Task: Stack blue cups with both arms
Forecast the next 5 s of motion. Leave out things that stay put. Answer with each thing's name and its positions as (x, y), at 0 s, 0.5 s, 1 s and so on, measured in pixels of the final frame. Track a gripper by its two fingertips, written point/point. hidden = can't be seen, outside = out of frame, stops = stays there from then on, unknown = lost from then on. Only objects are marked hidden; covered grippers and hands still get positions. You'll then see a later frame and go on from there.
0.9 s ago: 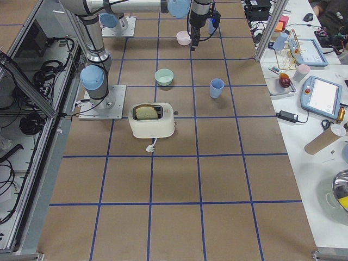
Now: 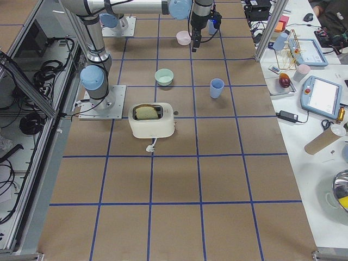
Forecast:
blue cup: (216, 88) (216, 88) (216, 88) (216, 88) (216, 88) (216, 90) (216, 87) (218, 83) (217, 77) (207, 59) (197, 45)
blue cup: (213, 26) hidden hidden hidden (216, 24) (218, 31) (207, 40) (192, 47) (179, 53) stops
right gripper: (194, 52)/(194, 48) (208, 69)/(208, 64) (219, 83)/(219, 78) (219, 89)/(219, 85) (219, 95)/(219, 91) (217, 95)/(217, 93) (218, 91)/(218, 90) (220, 87)/(220, 85) (219, 80)/(219, 79) (208, 63)/(208, 61) (197, 47)/(197, 46)
left gripper: outside outside (217, 18)/(217, 15) (217, 20)/(217, 18) (217, 23)/(217, 21) (220, 31)/(220, 29) (209, 40)/(209, 38) (194, 49)/(194, 46) (182, 56)/(182, 53) outside outside

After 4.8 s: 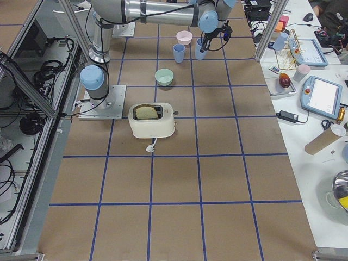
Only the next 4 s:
blue cup: (201, 49) (191, 39) (185, 36) (182, 39) (180, 42) (179, 45) stops
right gripper: (202, 52)/(202, 51) (192, 41)/(192, 39) (186, 37)/(186, 36) (183, 40)/(183, 38) (180, 43)/(180, 41) (184, 45)/(184, 42) (192, 47)/(192, 43) (191, 50)/(191, 46) (190, 52)/(190, 48)

